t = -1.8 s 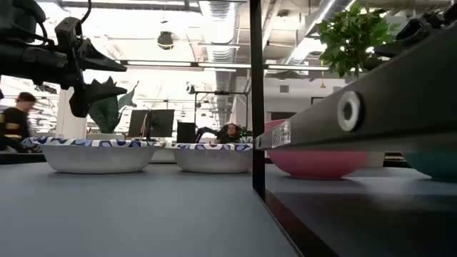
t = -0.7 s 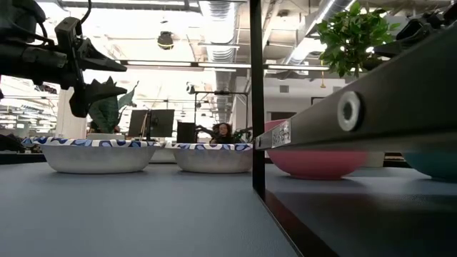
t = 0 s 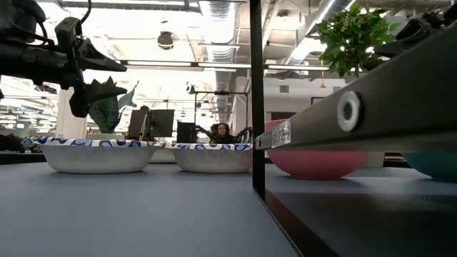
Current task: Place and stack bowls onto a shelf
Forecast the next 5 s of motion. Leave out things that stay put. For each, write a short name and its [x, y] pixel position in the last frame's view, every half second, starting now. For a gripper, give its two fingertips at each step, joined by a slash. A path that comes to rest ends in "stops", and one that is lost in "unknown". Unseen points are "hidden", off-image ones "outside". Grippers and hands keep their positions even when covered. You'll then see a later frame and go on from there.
robot's left gripper: [125, 92]/[125, 73] [125, 92]/[125, 73] [125, 92]/[125, 74] [125, 93]/[126, 72] [124, 94]/[128, 74] [127, 68]/[125, 46] [121, 20]/outside [161, 27]/[166, 6] [163, 29]/[169, 10] [156, 42]/[164, 25] [151, 48]/[160, 33]
robot's right gripper: [373, 67]/[362, 80] [373, 67]/[362, 80] [373, 67]/[362, 80] [373, 67]/[362, 80] [373, 54]/[363, 72] [361, 60]/[356, 77] [360, 19]/[356, 35] [324, 17]/[325, 28] [275, 55]/[277, 57] [257, 105]/[252, 96] [251, 149]/[246, 138]

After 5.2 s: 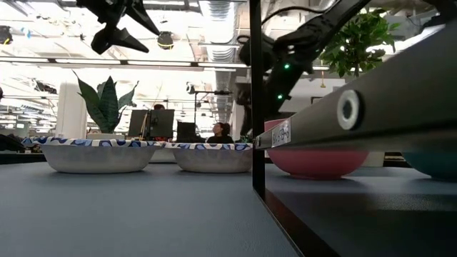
white paper bowl with blue patterned rim: hidden hidden [248, 128] [278, 86] [327, 16] [396, 29] [395, 37] [393, 45] [392, 46] [403, 44] [412, 60]
robot's left gripper: [149, 51]/[159, 36] [148, 52]/[158, 38] [147, 53]/[158, 39] [147, 53]/[158, 39] [148, 52]/[157, 38] [145, 55]/[155, 40] [141, 59]/[152, 45] [138, 62]/[149, 49] stops
robot's right gripper: [246, 155]/[241, 144] [248, 166]/[244, 159] [255, 153]/[255, 152] [283, 70]/[283, 70] outside outside outside outside outside outside outside

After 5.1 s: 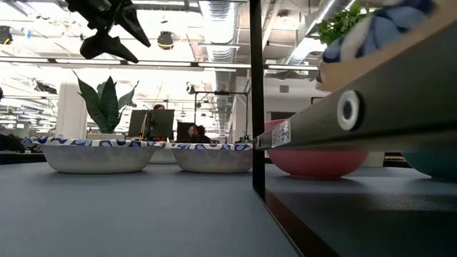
white paper bowl with blue patterned rim: [414, 64] [413, 44] [418, 39] stops
robot's left gripper: [138, 61]/[149, 47] [138, 61]/[149, 47] [138, 61]/[149, 47] [138, 61]/[149, 45] [146, 50]/[154, 30] [168, 19]/outside [172, 27]/[176, 8] [191, 28]/[192, 9] [188, 16]/outside stops
robot's right gripper: outside outside outside outside/[393, 16] outside/[333, 11] outside outside outside outside outside outside

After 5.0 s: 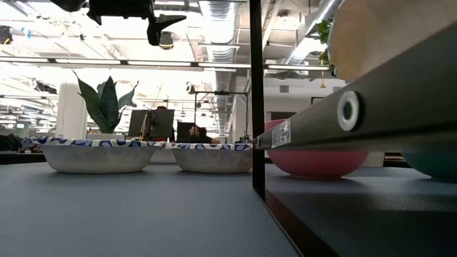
robot's left gripper: [186, 16]/outside [186, 17]/outside [186, 19]/[185, 0] [186, 23]/[185, 5] [185, 29]/[186, 11] [175, 62]/[181, 48] [174, 76]/[181, 62] [163, 98]/[172, 88] [146, 110]/[150, 105] [145, 110]/[147, 109] [145, 128]/[145, 130]
robot's right gripper: outside outside outside outside outside outside [334, 3]/[334, 19] [317, 36]/[318, 47] [312, 44]/[313, 55] stops

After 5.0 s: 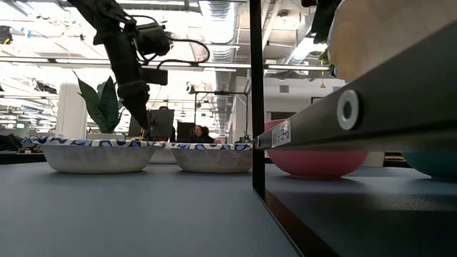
white paper bowl with blue patterned rim: [165, 153] [165, 153] [165, 153] [165, 153] [166, 151] [174, 143] [186, 123] [201, 101] [218, 76] [236, 52] [255, 29]
robot's left gripper: [145, 128]/[145, 130] [146, 140]/[145, 144] [151, 138]/[150, 143] [147, 142]/[145, 147] [144, 149]/[144, 150] [162, 135]/[162, 135] [177, 116]/[177, 116] [193, 91]/[193, 91] [208, 62]/[208, 62] [222, 40]/[222, 40] [234, 14]/[234, 14]
robot's right gripper: [309, 42]/[312, 54] [309, 42]/[312, 54] [309, 43]/[312, 54] [309, 42]/[311, 54] [309, 42]/[312, 54] [309, 42]/[312, 54] [309, 42]/[311, 54] [311, 39]/[313, 51] outside/[319, 5] outside outside

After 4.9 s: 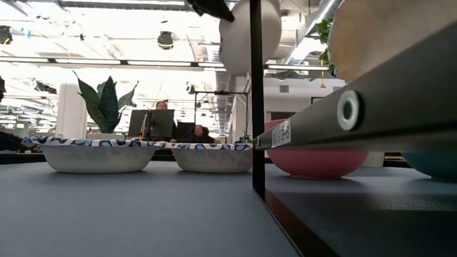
white paper bowl with blue patterned rim: [251, 34] [273, 10] hidden hidden hidden hidden hidden hidden hidden hidden hidden
robot's left gripper: [232, 20]/[232, 20] outside outside outside outside outside outside outside outside stops

